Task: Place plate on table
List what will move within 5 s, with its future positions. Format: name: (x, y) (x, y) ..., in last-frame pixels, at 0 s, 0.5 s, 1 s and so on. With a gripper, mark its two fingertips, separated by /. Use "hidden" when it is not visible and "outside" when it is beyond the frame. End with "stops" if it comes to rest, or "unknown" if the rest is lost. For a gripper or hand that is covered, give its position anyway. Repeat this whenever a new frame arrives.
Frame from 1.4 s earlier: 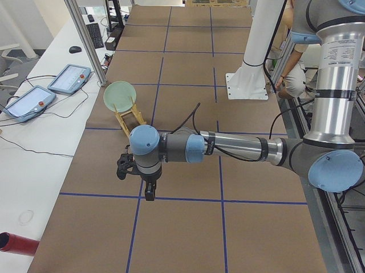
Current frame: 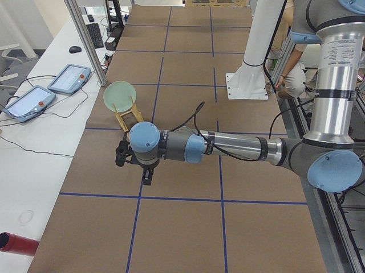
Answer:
pale green plate: (120, 96) (120, 96) (120, 96) (120, 96) (120, 96) (120, 96) (120, 97) (115, 92) (115, 78) (124, 63) (156, 77)
black robot gripper: (147, 185)/(148, 181) (130, 147)/(132, 144) (115, 111)/(118, 109) (116, 104)/(119, 102) (117, 97)/(119, 95) (117, 94)/(120, 93) (118, 94)/(120, 93) (117, 87)/(119, 86) (119, 70)/(121, 69) (128, 54)/(130, 52) (153, 69)/(154, 68)

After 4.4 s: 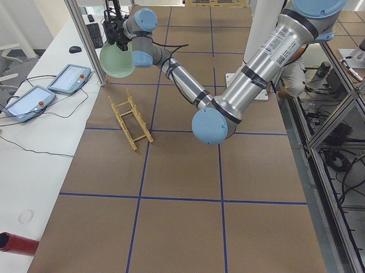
pale green plate: (117, 60) (150, 75) (181, 89) (194, 102) stops
black robot gripper: (123, 51)/(125, 49) (148, 66)/(149, 65) (171, 81)/(173, 80) (183, 96)/(184, 95) (163, 96)/(164, 94) (142, 100)/(142, 97) (125, 171)/(126, 167) (136, 184)/(138, 180) (149, 194)/(150, 190) (155, 201)/(156, 197) (153, 202)/(153, 198)

